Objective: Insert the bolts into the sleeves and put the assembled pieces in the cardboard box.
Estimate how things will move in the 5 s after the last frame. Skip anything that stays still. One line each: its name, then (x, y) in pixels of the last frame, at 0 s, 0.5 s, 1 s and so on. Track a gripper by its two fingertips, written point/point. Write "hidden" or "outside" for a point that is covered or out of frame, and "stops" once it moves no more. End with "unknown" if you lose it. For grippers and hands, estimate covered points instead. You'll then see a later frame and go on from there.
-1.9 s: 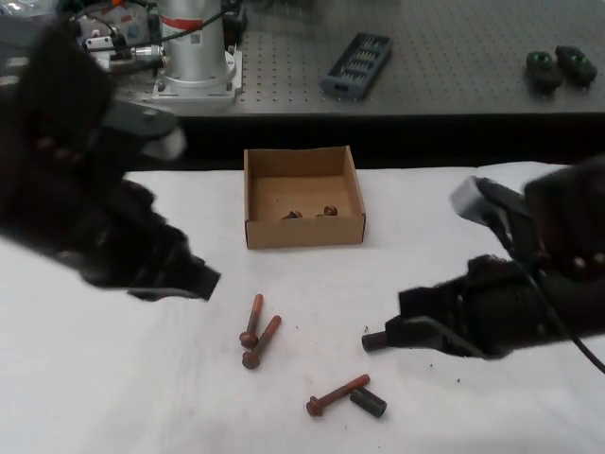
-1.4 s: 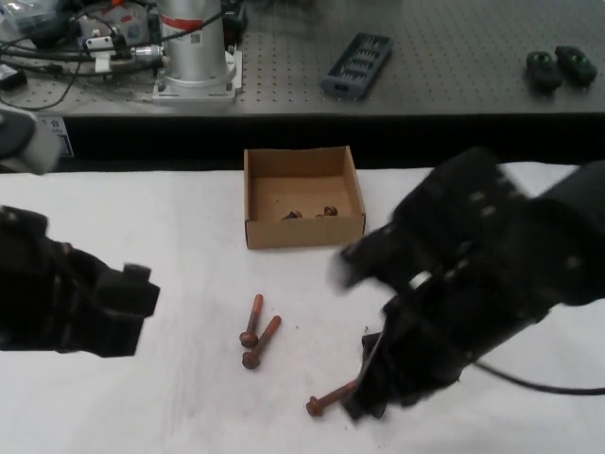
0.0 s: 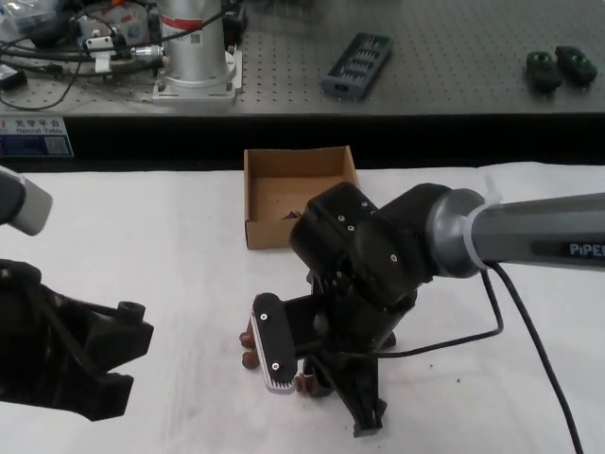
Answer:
rusty flange bolt: (327, 376) (341, 392) (349, 320) (357, 248) (365, 197) (372, 227) (380, 257) (372, 282) (364, 306) (358, 326) (359, 331)
black cylindrical sleeve: (130, 319) (119, 320) (149, 332) (179, 345) (215, 356) (278, 361) (341, 367) (346, 374) (351, 380) (355, 385) (359, 383)
robot's left gripper: (111, 348)/(128, 356) (101, 348)/(118, 357) (114, 372)/(131, 379) (155, 395)/(169, 398) (241, 368)/(253, 372) (307, 358)/(320, 365) (336, 388)/(346, 400) (343, 397)/(353, 408) (349, 399)/(359, 410) (349, 409)/(358, 420) (351, 404)/(361, 415)
robot's right gripper: (321, 392)/(317, 374) (349, 397)/(346, 386) (336, 370)/(336, 364) (335, 274)/(337, 270) (370, 194)/(372, 193) (389, 242)/(391, 241) (369, 269)/(370, 268) (365, 318)/(366, 316) (358, 325)/(359, 324) (353, 330)/(354, 329) (353, 333)/(354, 331)

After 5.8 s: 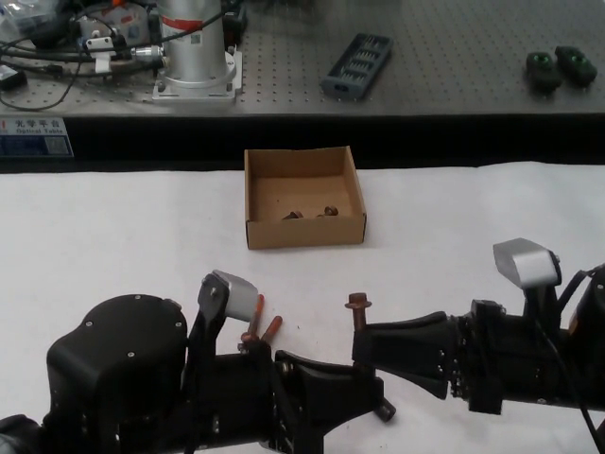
rusty flange bolt: (361, 338) (354, 338) (302, 190) hidden hidden hidden (289, 192) stops
black cylindrical sleeve: (364, 380) (354, 331) (303, 184) (304, 176) hidden hidden (285, 193) stops
robot's left gripper: (360, 399)/(369, 405) (350, 356)/(361, 364) (303, 196)/(314, 202) (316, 195)/(326, 201) (294, 186)/(318, 199) (280, 171)/(295, 181) (161, 231)/(182, 239) (90, 281)/(116, 286) (46, 319)/(75, 325) outside outside
robot's right gripper: (356, 348)/(356, 346) (426, 285)/(429, 288) (436, 409)/(436, 409) (412, 448)/(411, 447) outside (373, 378)/(373, 377) (374, 293)/(376, 292) (322, 277)/(325, 276) (279, 301)/(294, 300) (252, 330)/(268, 332) (268, 329)/(285, 333)

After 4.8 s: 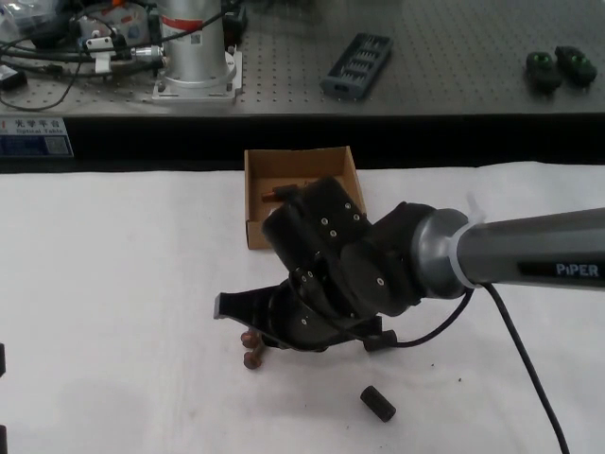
rusty flange bolt: (262, 343) (261, 344) (261, 344) (261, 346) (278, 346) (331, 337) (317, 407) hidden hidden hidden hidden
rusty flange bolt: (252, 323) (250, 322) (248, 321) (241, 321) (216, 323) (209, 323) stops
robot's right gripper: (267, 332)/(284, 335) (267, 327)/(284, 331) (248, 330)/(265, 334) (244, 348)/(261, 352) (284, 349)/(291, 348) (337, 333)/(343, 330) (340, 432)/(343, 425) (382, 451)/(377, 417) (311, 420)/(332, 406) (298, 330)/(319, 342) (327, 445)/outside

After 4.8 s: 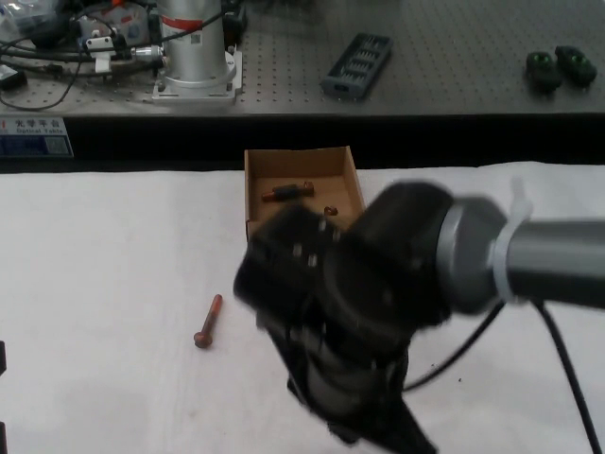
robot's right gripper: (320, 404)/(338, 421) (346, 417)/(359, 439) (362, 416)/(374, 437) outside (356, 432)/(377, 443) (358, 434)/(372, 436) outside outside outside outside (409, 429)/(413, 431)

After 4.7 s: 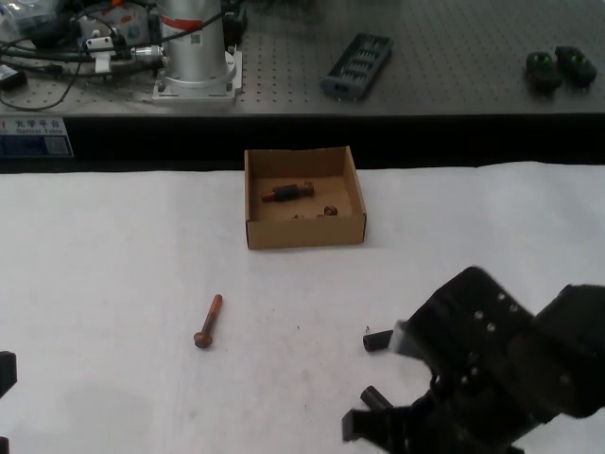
rusty flange bolt: hidden hidden hidden (387, 418) (387, 418) (386, 417) (393, 428) hidden hidden hidden (460, 408)
black cylindrical sleeve: (378, 403) (377, 397) (376, 392) stops
robot's left gripper: outside outside outside outside/(20, 438) outside/(12, 416) outside/(12, 416) outside/(11, 418) outside/(11, 419) outside/(11, 419) outside/(5, 404) (63, 408)/(87, 422)
robot's right gripper: outside (404, 398)/(408, 399) (394, 416)/(399, 418) (399, 387)/(420, 405) (369, 425)/(387, 443) (383, 408)/(396, 421) (395, 425)/(401, 429) outside outside outside (466, 431)/(472, 432)

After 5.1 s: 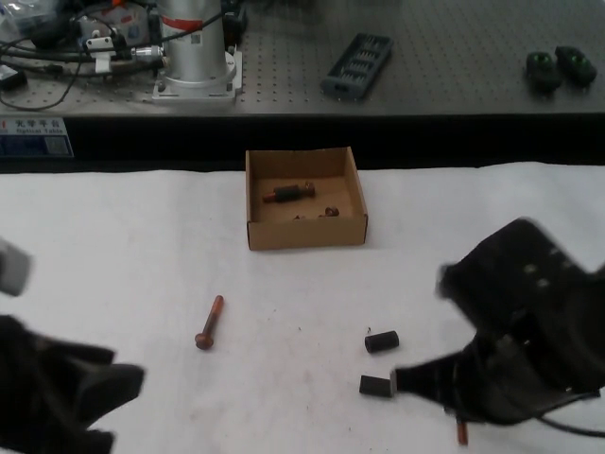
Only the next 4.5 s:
rusty flange bolt: (460, 408) (470, 339) (483, 290) (507, 282) (520, 276) (521, 279) (521, 285) stops
black cylindrical sleeve: (376, 387) (376, 387) (376, 387) (376, 387) (376, 387) hidden hidden (382, 370) (386, 349) (381, 340)
robot's left gripper: (111, 381)/(133, 396) (276, 423)/(286, 451) (350, 380)/(352, 414) (379, 398)/(376, 432) (380, 396)/(378, 428) (387, 385)/(384, 416) (399, 369)/(397, 398) (392, 362)/(390, 392) (393, 339)/(392, 368) (382, 336)/(384, 364)
robot's right gripper: (459, 395)/(465, 395) (466, 323)/(470, 325) (484, 278)/(488, 279) (512, 281)/(517, 282) (520, 275)/(524, 276) (521, 279)/(525, 280) stops

